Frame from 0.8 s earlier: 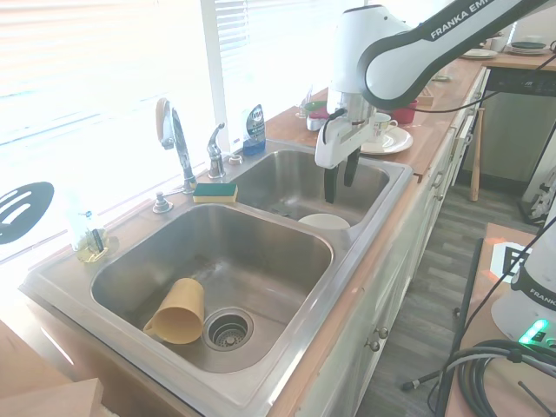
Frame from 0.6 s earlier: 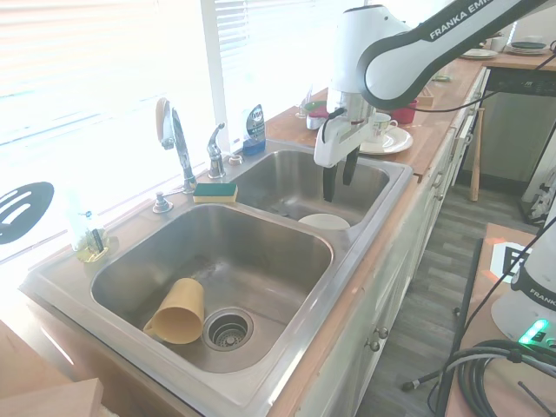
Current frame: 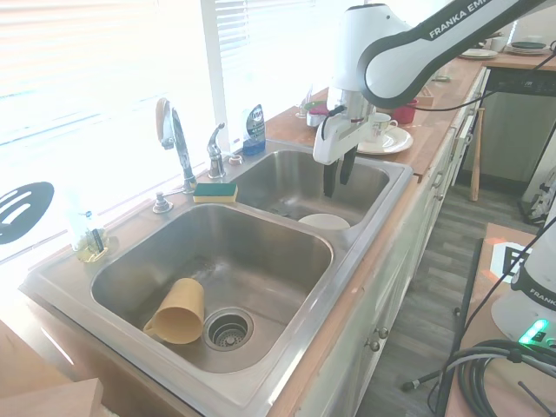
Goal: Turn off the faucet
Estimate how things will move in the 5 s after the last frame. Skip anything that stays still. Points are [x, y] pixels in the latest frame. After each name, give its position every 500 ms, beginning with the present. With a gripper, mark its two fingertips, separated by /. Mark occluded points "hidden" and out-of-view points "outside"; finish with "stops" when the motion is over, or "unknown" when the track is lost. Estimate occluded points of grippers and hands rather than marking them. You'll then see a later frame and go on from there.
robot gripper: [328, 196]/[343, 184] [312, 181]/[322, 176] [274, 152]/[280, 148] [235, 122]/[238, 120] [224, 122]/[227, 121] [226, 134]/[229, 133] [228, 147]/[231, 145] [226, 145]/[229, 143] [223, 137]/[225, 135] [221, 130]/[223, 128] [231, 137]/[233, 135]

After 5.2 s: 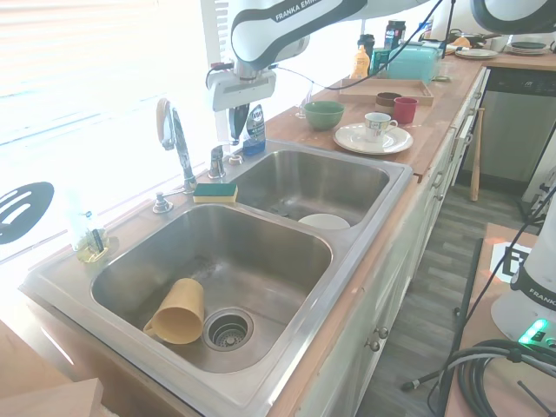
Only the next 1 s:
robot gripper: [235, 141]/[238, 139] [261, 157]/[263, 156] [312, 181]/[315, 179]

